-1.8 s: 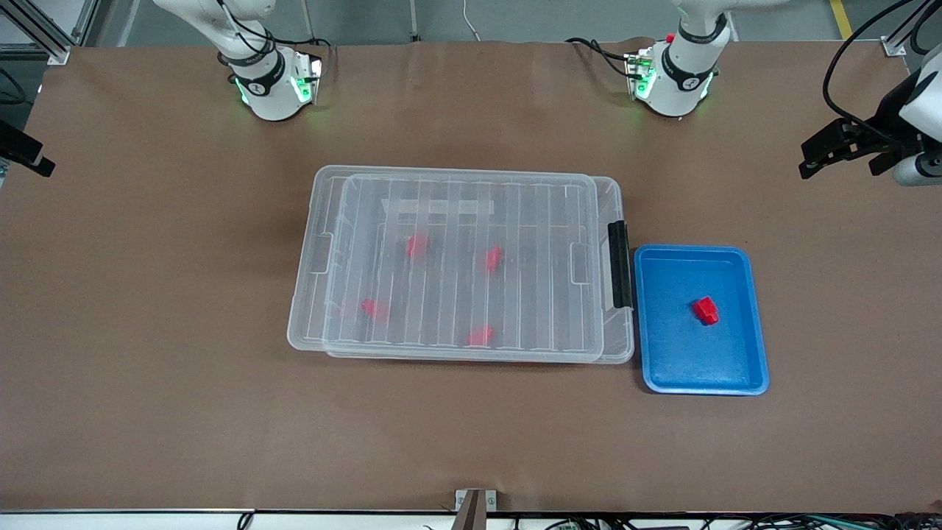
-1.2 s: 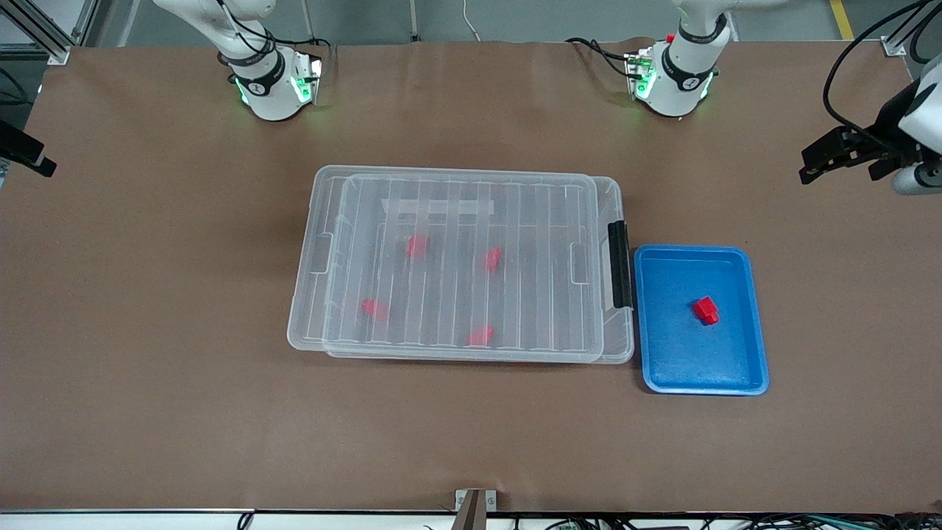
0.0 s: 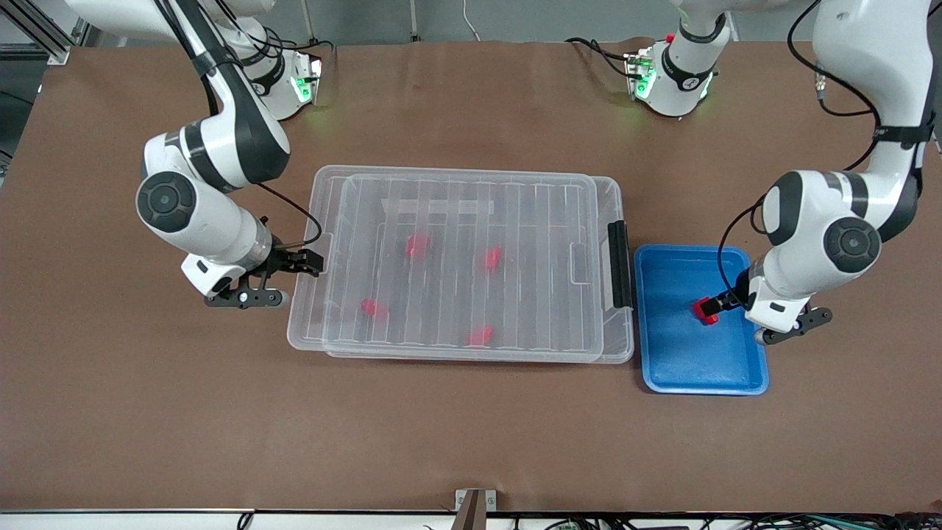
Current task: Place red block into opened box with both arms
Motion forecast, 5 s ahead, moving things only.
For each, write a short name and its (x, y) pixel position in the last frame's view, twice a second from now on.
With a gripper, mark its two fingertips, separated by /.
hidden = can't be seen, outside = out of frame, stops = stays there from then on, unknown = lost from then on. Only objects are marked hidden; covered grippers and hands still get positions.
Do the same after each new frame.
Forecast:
red block: (705, 311) (705, 311) (705, 311) (706, 311) (690, 297) hidden hidden hidden hidden hidden hidden
clear plastic lid: (447, 264) (447, 264) (445, 264) (429, 263) (404, 262) (393, 262) (381, 261) (371, 261) stops
robot's left gripper: (708, 310)/(746, 294) (700, 318)/(732, 302) (698, 314)/(714, 306) (702, 317)/(716, 311) (668, 288)/(685, 285) (576, 254)/(593, 251) (557, 265)/(572, 265) (547, 264)/(562, 265) (543, 265)/(560, 267) (535, 270)/(574, 274) (547, 269)/(589, 272)
robot's right gripper: (270, 273)/(314, 272) (265, 278)/(310, 276) (262, 280)/(307, 277) (242, 278)/(287, 276) (217, 275)/(262, 272) (187, 273)/(233, 269) (164, 266)/(213, 267) (44, 181)/(100, 195) (37, 171)/(90, 188) stops

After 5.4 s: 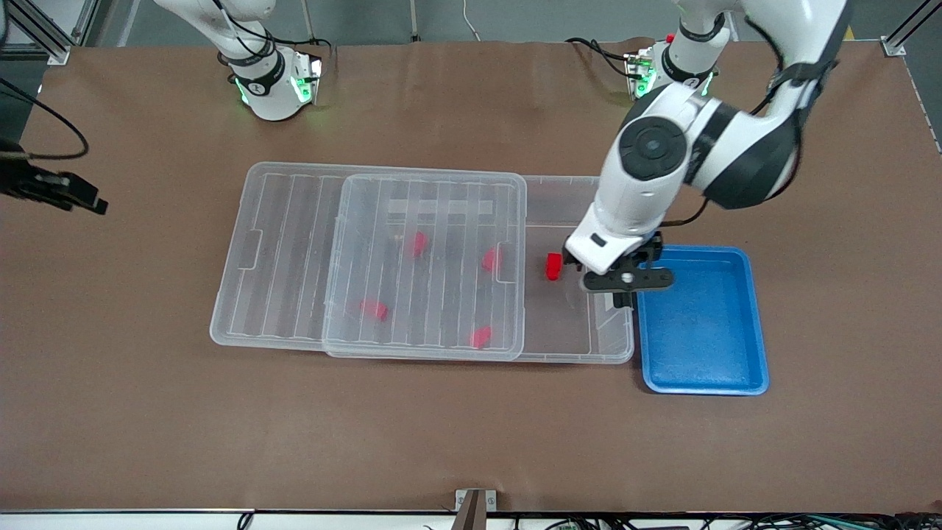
clear plastic lid: (371, 261) (371, 261) (371, 261) (391, 262) (412, 263) (438, 265) (450, 265) stops
robot's left gripper: (579, 266)/(630, 264) (700, 275)/(759, 263) (762, 253)/(823, 243) (787, 227)/(850, 221) (802, 186)/(866, 182) (790, 181)/(854, 179) (790, 180)/(854, 180) (788, 180)/(852, 180) (784, 179)/(847, 180) (784, 175)/(847, 174) (782, 165)/(845, 163)
robot's right gripper: (72, 205)/(105, 209) (172, 257)/(172, 257) (222, 256)/(222, 256) (244, 256)/(244, 256) (268, 259)/(269, 259) (293, 264)/(294, 264) (302, 266)/(302, 266) (304, 266)/(304, 266) (305, 266)/(306, 266) (220, 263)/(244, 261) (71, 208)/(122, 210)

